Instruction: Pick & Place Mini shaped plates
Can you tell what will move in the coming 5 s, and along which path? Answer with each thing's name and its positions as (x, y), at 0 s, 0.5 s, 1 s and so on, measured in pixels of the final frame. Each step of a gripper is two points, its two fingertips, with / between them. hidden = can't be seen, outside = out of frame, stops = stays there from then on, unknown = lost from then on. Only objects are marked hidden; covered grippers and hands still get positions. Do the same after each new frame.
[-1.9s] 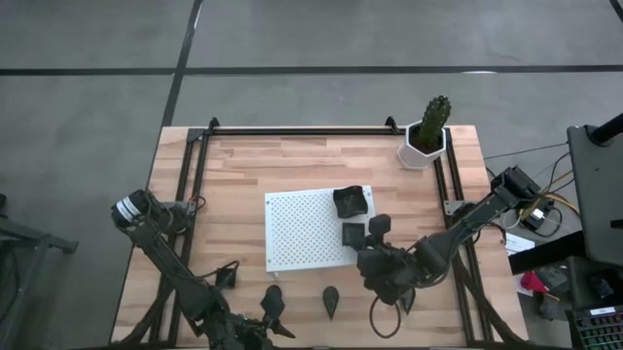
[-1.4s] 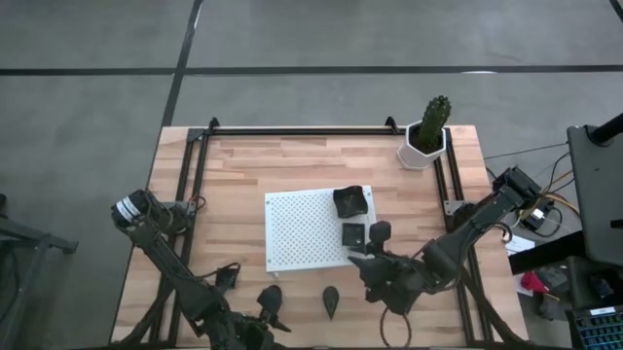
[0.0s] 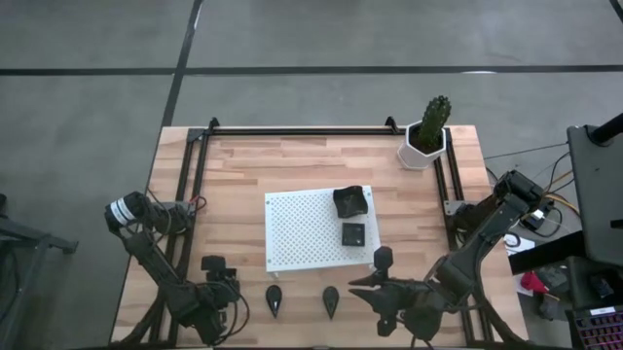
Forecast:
black square mini plate: (226, 278) (225, 277) (233, 294) (252, 318) (273, 329) (292, 323) (306, 320) (309, 322) (309, 321) (310, 320) (315, 305)
robot's left gripper: (226, 278)/(227, 290) (226, 286)/(226, 287) (232, 300)/(232, 300) (246, 324)/(246, 324) (268, 339)/(268, 339) (288, 332)/(288, 332) (300, 330)/(300, 330) (302, 330)/(302, 330) (303, 329)/(303, 329) (303, 329)/(303, 329) (306, 324)/(302, 334)
robot's right gripper: (349, 289)/(349, 284) (349, 289)/(349, 284) (349, 289)/(349, 284) (349, 299)/(348, 294) (340, 322)/(337, 312) (326, 331)/(323, 321) (317, 331)/(315, 324) (316, 332)/(314, 326) (315, 331)/(313, 326) (316, 327)/(316, 327) (317, 317)/(317, 317)

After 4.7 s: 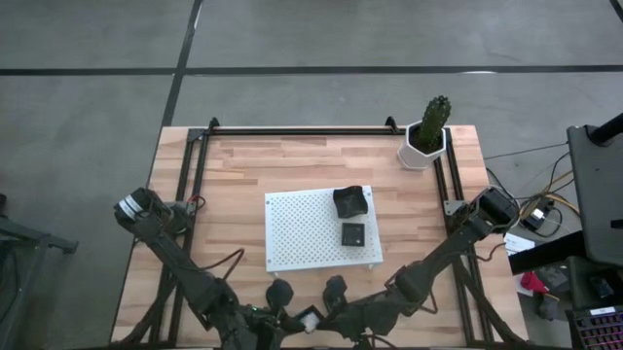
black square mini plate: (311, 320) (318, 295) (344, 265) (356, 244) (357, 234) (354, 233) stops
robot's left gripper: (304, 327)/(304, 328) (304, 322)/(299, 338) (300, 327)/(294, 344) (295, 325)/(289, 341) (293, 328)/(287, 345) (292, 328)/(287, 345) (292, 328)/(286, 346) (292, 329)/(286, 346) (292, 329)/(286, 346) (294, 321)/(289, 338) (294, 318)/(290, 335)
robot's right gripper: (316, 327)/(316, 327) (323, 306)/(323, 306) (347, 275)/(347, 275) (356, 249)/(356, 249) (356, 241)/(356, 241) (353, 241)/(353, 241) (352, 240)/(353, 240) (352, 242)/(352, 236) (351, 255)/(352, 250) (368, 301)/(368, 301) (379, 316)/(379, 316)

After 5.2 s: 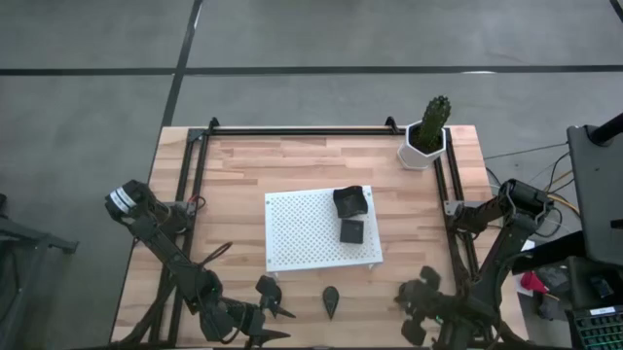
black teardrop mini plate: (407, 297) (407, 297) (407, 297) (407, 297) (407, 297) (407, 297) (405, 298) (397, 299) (372, 297) (353, 298) (342, 303)
robot's right gripper: (393, 302)/(393, 302) (404, 299)/(405, 298) (401, 300)/(406, 295) (398, 304)/(403, 299) (399, 303)/(403, 299) (398, 304)/(403, 299) (401, 301)/(402, 300) (396, 307)/(396, 307) (376, 315)/(376, 315) (352, 305)/(352, 305) (336, 310)/(336, 309)

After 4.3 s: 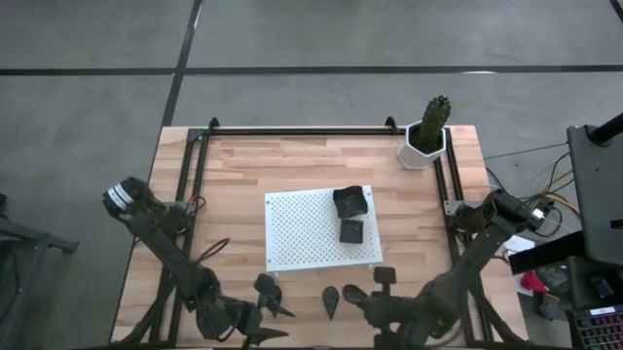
black teardrop mini plate: (357, 296) (346, 301) (335, 306) (326, 308) (323, 304) (323, 304) (323, 304) (323, 300) (315, 266) (303, 242) (298, 239)
robot's left gripper: (293, 317)/(288, 334) (292, 311)/(288, 328) (304, 305)/(301, 317) (311, 299)/(308, 310) (314, 297)/(310, 308) (313, 299)/(311, 304) (312, 300)/(312, 303) (313, 300)/(312, 302) (306, 272)/(306, 274) (296, 252)/(296, 253) (292, 246)/(292, 248)
robot's right gripper: (359, 305)/(359, 305) (341, 316)/(341, 316) (336, 312)/(336, 312) (333, 314)/(333, 314) (329, 312)/(329, 312) (329, 312)/(329, 312) (328, 311)/(328, 310) (329, 312)/(327, 302) (342, 318)/(339, 307) stops

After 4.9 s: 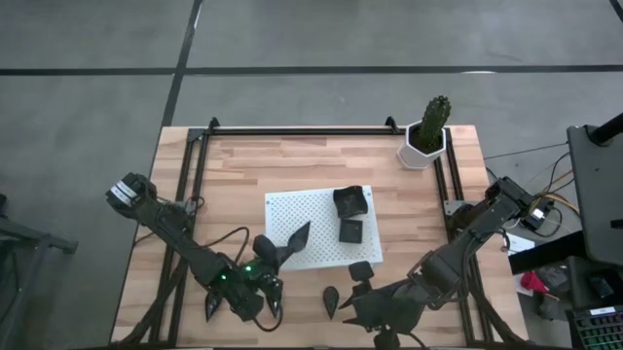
black teardrop mini plate: (299, 237) (294, 245) (289, 253) (289, 255) (289, 256) (289, 256) (293, 250) stops
robot's left gripper: (293, 248)/(293, 249) (283, 258)/(283, 259) (282, 264)/(282, 265) (283, 265)/(283, 269) (281, 266)/(282, 271) (281, 266)/(282, 272) (285, 261)/(286, 267) (286, 262)/(287, 269) (275, 289)/(277, 298) (274, 315)/(274, 326) (272, 313)/(272, 324)

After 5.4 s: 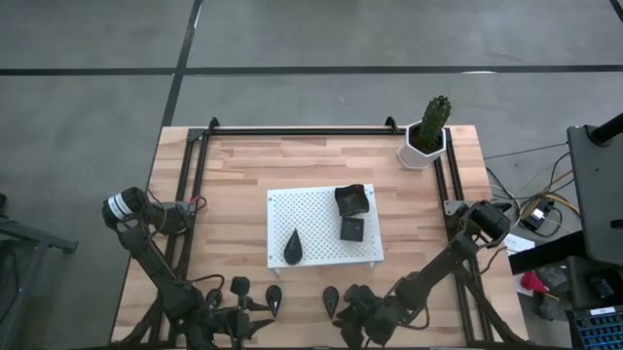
black teardrop mini plate: (331, 301) (331, 301) (331, 302) (330, 305) (330, 310) (323, 327) (316, 335) (314, 331) (311, 326) (310, 323) (309, 321)
robot's left gripper: (273, 311)/(273, 321) (273, 309)/(272, 319) (272, 307)/(272, 317) (272, 307)/(272, 317) (272, 307)/(271, 317) (278, 316)/(275, 324) (288, 328)/(285, 334) (296, 322)/(294, 329) (300, 318)/(298, 324) (299, 323)/(298, 326) (298, 324)/(297, 327)
robot's right gripper: (333, 324)/(336, 317) (333, 301)/(338, 296) (334, 303)/(339, 300) (333, 305)/(337, 303) (335, 305)/(335, 305) (332, 324)/(332, 324) (320, 329)/(320, 329) (314, 321)/(314, 321) (312, 317)/(312, 317) stops

